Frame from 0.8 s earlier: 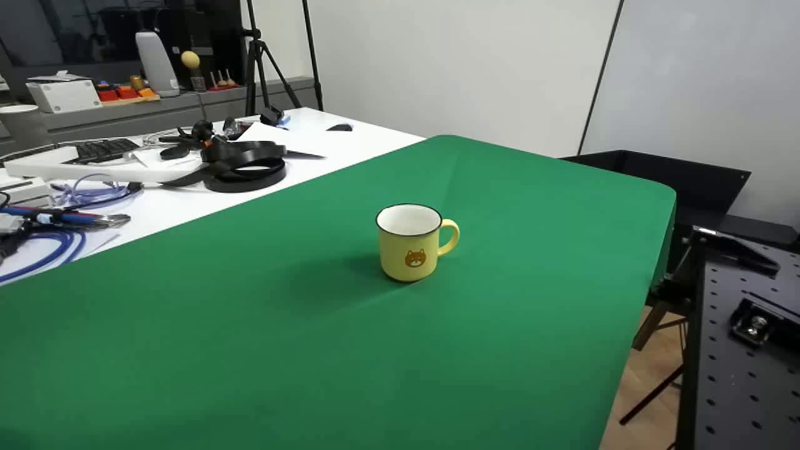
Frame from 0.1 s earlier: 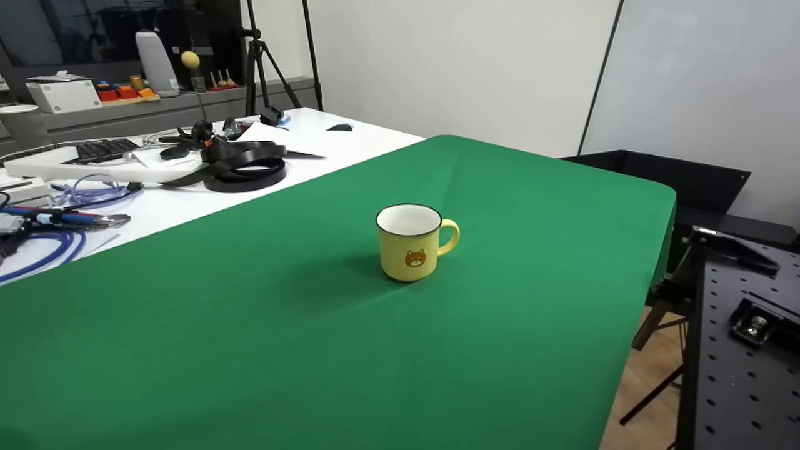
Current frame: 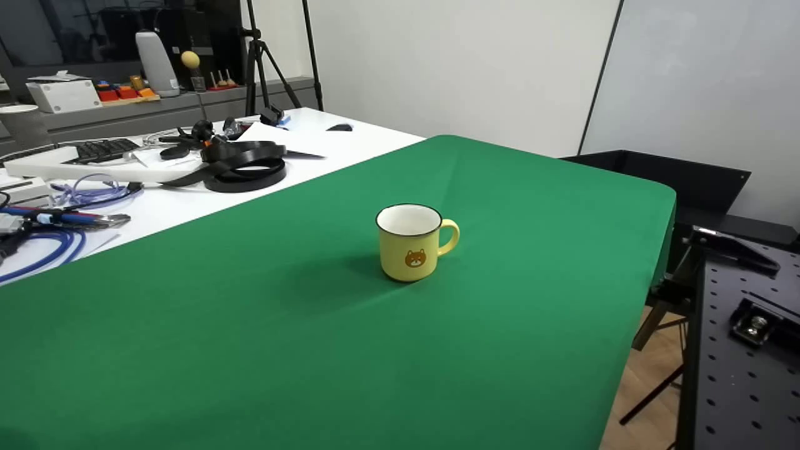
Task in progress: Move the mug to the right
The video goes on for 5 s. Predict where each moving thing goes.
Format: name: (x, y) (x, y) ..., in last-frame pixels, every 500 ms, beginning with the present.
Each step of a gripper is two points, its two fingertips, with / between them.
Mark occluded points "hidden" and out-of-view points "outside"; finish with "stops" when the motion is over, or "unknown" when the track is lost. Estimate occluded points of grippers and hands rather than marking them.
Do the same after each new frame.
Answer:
yellow mug with bear print: (414, 241) (414, 241) (414, 241) (414, 241) (414, 241) (414, 241) (414, 241) (418, 243) (431, 238) (453, 214) (472, 204)
gripper: outside outside (463, 61)/(440, 87) (453, 79)/(432, 105) (419, 153)/(406, 183) (415, 184)/(408, 214) (429, 206)/(426, 225) (424, 221)/(423, 227) (431, 219)/(430, 223) (461, 188)/(460, 191) (481, 185)/(479, 188)

